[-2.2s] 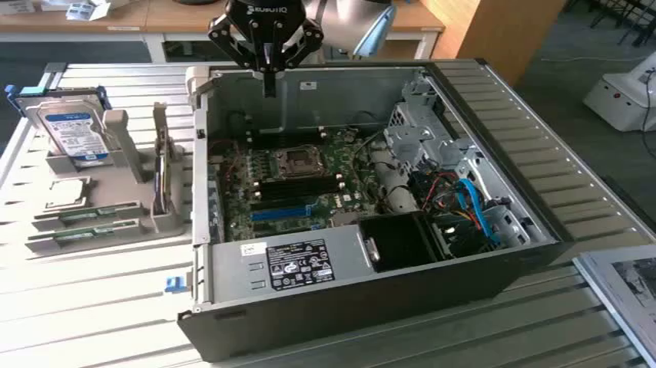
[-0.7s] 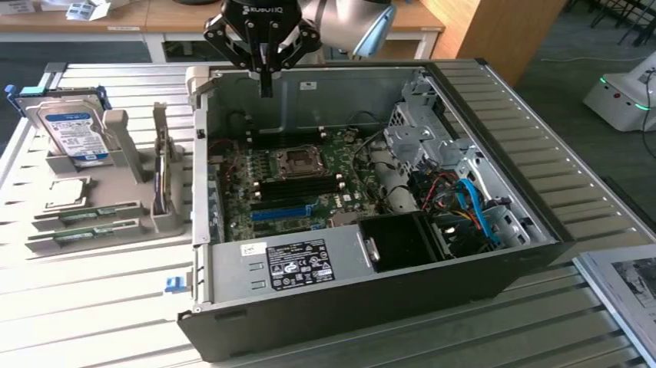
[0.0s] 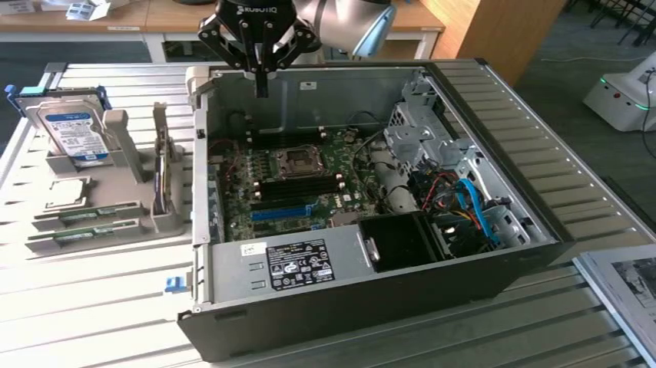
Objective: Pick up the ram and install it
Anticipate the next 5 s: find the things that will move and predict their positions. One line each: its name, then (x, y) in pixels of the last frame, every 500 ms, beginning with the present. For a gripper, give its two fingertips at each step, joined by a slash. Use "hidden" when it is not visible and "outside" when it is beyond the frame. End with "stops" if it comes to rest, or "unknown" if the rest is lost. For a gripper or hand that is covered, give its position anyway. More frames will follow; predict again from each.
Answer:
black two-finger gripper: (259, 96)/(265, 96) (254, 97)/(260, 97) (249, 97)/(255, 97) (245, 97)/(251, 97) (240, 97)/(246, 97) (235, 97)/(242, 97) (230, 98)/(236, 98) (224, 98)/(231, 98) (219, 98)/(225, 98) (213, 99)/(219, 99) (207, 99)/(213, 99)

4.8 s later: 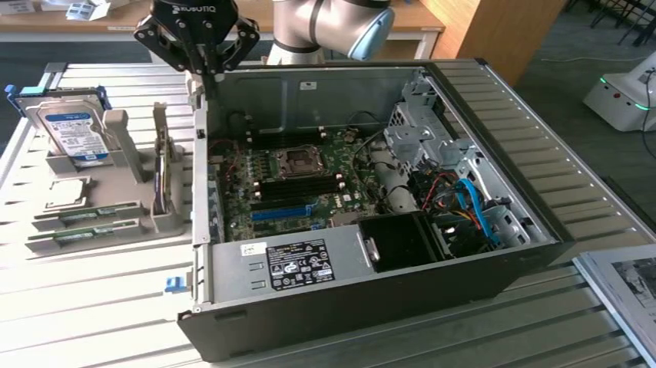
black two-finger gripper: (209, 99)/(215, 99) (203, 99)/(209, 99) (197, 99)/(204, 99) (191, 100)/(198, 100) (185, 101)/(191, 101) (179, 101)/(185, 101) (172, 102)/(178, 102) (165, 102)/(172, 102) (159, 102)/(165, 102) (151, 102)/(157, 102) (143, 103)/(149, 103)

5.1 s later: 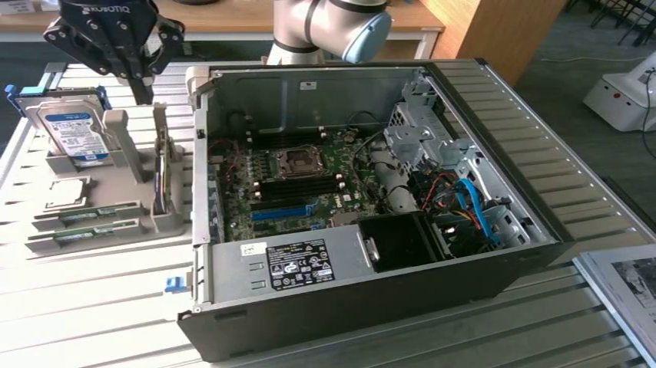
black two-finger gripper: (141, 103)/(148, 103) (134, 104)/(141, 104) (128, 105)/(134, 105) (122, 105)/(128, 105) (115, 106)/(121, 106) (107, 106)/(114, 106) (102, 107)/(108, 107) (95, 108)/(101, 107) (88, 108)/(94, 107) (83, 109)/(89, 108) (77, 109)/(83, 108)

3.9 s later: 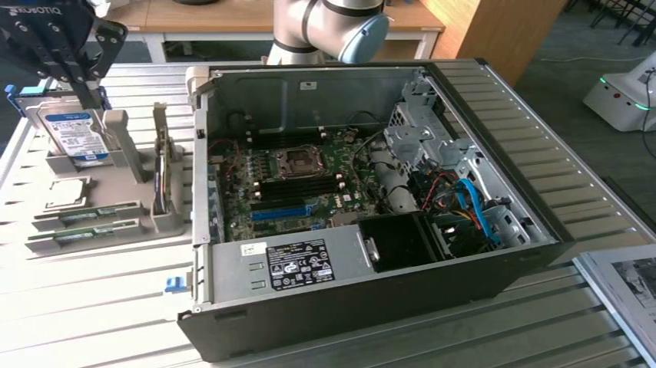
black two-finger gripper: (89, 108)/(95, 107) (84, 109)/(90, 108) (78, 109)/(85, 108) (73, 109)/(79, 109) (68, 109)/(74, 109) (66, 109)/(72, 109) (64, 110)/(70, 109) (62, 110)/(68, 109) (59, 110)/(66, 109) stops

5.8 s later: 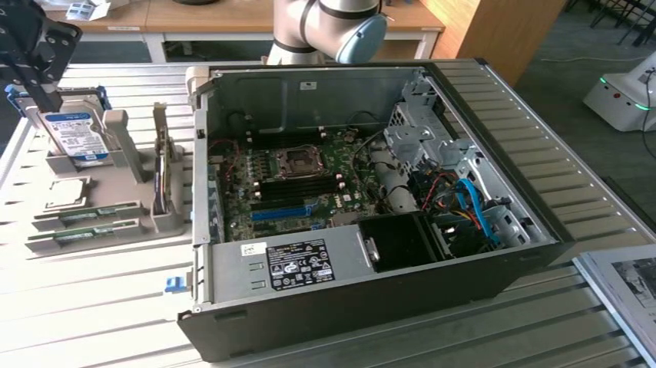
black two-finger gripper: (48, 111)/(54, 110) (44, 112)/(50, 111) (40, 112)/(46, 111) (39, 112)/(45, 111) (37, 112)/(43, 111) stops

